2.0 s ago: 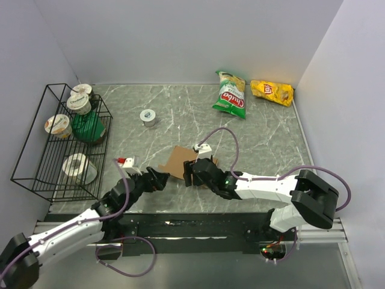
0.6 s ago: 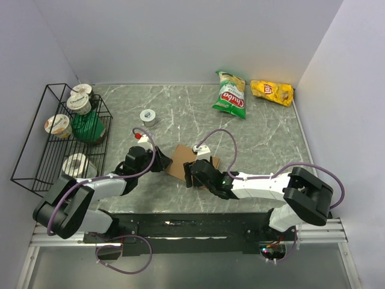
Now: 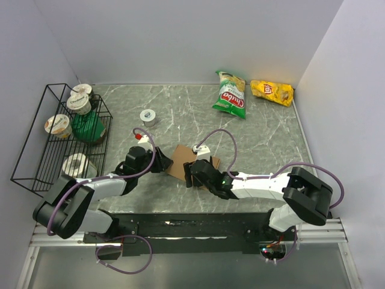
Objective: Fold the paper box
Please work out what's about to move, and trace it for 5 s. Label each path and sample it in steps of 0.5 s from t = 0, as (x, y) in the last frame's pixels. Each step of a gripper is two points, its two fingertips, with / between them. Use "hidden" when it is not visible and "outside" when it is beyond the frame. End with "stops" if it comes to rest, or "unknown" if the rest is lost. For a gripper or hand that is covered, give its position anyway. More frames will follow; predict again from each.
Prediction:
robot's left gripper: (168, 161)/(172, 161) (170, 163)/(174, 163) (168, 165)/(177, 165) (163, 169)/(170, 169) (160, 168)/(174, 167) (149, 161)/(165, 159) (146, 160)/(162, 157) (145, 151)/(160, 150) (143, 143)/(158, 142) (144, 145)/(160, 144) (153, 147)/(166, 149)
robot's right gripper: (186, 176)/(200, 172) (186, 176)/(200, 172) (186, 176)/(200, 172) (186, 177)/(200, 172) (186, 183)/(200, 170) (190, 186)/(198, 171) (194, 179)/(197, 172) (195, 172)/(196, 171) (195, 163)/(195, 162) (196, 162)/(197, 160) (194, 163)/(201, 149)

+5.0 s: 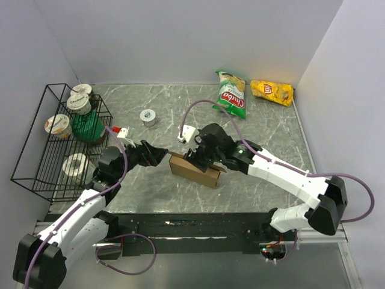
brown paper box: (195, 170) (194, 170) (194, 170) (194, 167) (194, 164) (194, 161) (191, 163) stops
robot's left gripper: (153, 147)/(166, 149) (157, 149)/(170, 155) (159, 149)/(171, 156) (159, 148)/(171, 156) (159, 147)/(171, 156) (160, 146)/(170, 157) (158, 136)/(167, 147) (163, 144)/(168, 153) (163, 141)/(169, 151) (166, 144)/(169, 149) (166, 143)/(167, 145)
robot's right gripper: (194, 163)/(202, 148) (210, 166)/(223, 153) (217, 175)/(228, 166) (220, 172)/(223, 169) (222, 170)/(222, 170) (218, 166)/(218, 166) stops

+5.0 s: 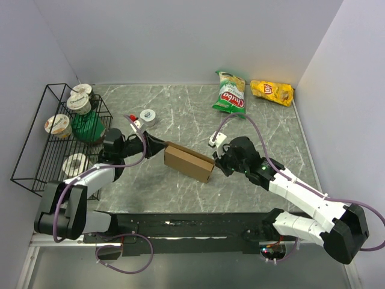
brown paper box: (189, 162) (191, 162) (190, 165) (189, 163) (188, 160) (187, 160) (188, 153) stops
robot's left gripper: (166, 143)/(167, 145) (168, 145)/(169, 146) (167, 149)/(169, 150) (153, 143)/(168, 152) (155, 140)/(168, 148) (155, 136)/(167, 146) (153, 134)/(165, 143) (151, 127)/(164, 135) (151, 127)/(163, 135) (150, 127)/(163, 135) (145, 127)/(159, 131)
robot's right gripper: (216, 164)/(216, 164) (219, 159)/(219, 159) (218, 158)/(218, 158) (217, 158)/(217, 158) (214, 160)/(214, 160) (213, 156)/(213, 156) (216, 149)/(216, 149) (215, 143)/(215, 143) (216, 141)/(217, 139) (214, 142)/(220, 131) (216, 142)/(223, 134)

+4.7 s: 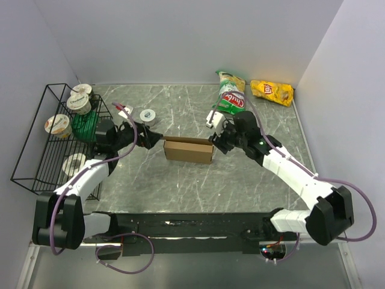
robot's left gripper: (149, 127)/(162, 134) (143, 130)/(157, 132) (145, 131)/(158, 134) (149, 132)/(159, 136) (154, 135)/(160, 139) (156, 137)/(162, 141) (158, 134)/(164, 138) (162, 135)/(165, 137) (164, 136)/(165, 137) stops
robot's right gripper: (214, 143)/(220, 132) (218, 144)/(224, 138) (217, 146)/(222, 141) (215, 144)/(219, 139) (216, 142)/(218, 140) (216, 142)/(218, 140) (216, 141)/(218, 139) (216, 142)/(218, 139) (215, 141)/(218, 138) (214, 138)/(217, 135) (217, 138)/(221, 133)

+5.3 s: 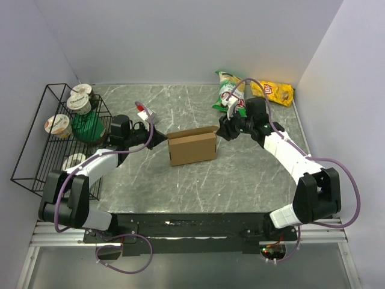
robot's right gripper: (217, 133)/(221, 127) (217, 126)/(221, 120) (218, 130)/(222, 123) (217, 130)/(220, 125) (216, 128)/(218, 123) (215, 127)/(217, 125) (216, 126)/(216, 126) (213, 131)/(213, 131) (215, 137)/(215, 137) (216, 138)/(216, 138) (215, 141)/(215, 141)

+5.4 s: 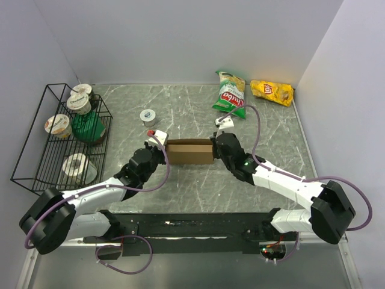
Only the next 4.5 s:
brown paper box: (189, 151) (189, 151) (190, 151) (190, 152) (190, 152) (191, 154) (197, 156) (203, 153) stops
robot's left gripper: (167, 143)/(167, 143) (167, 143)/(167, 143) (166, 143)/(166, 143) (167, 142)/(167, 142) (167, 141)/(167, 141) (170, 147)/(170, 147) (175, 151)/(175, 151) (177, 149)/(177, 149) stops
robot's right gripper: (214, 143)/(214, 143) (214, 144)/(214, 144) (214, 146)/(214, 146) (214, 147)/(214, 147) (213, 151)/(213, 151) (207, 160)/(219, 158) (212, 155)/(227, 151) (226, 154)/(235, 152) (226, 151)/(232, 149) (228, 150)/(231, 148)

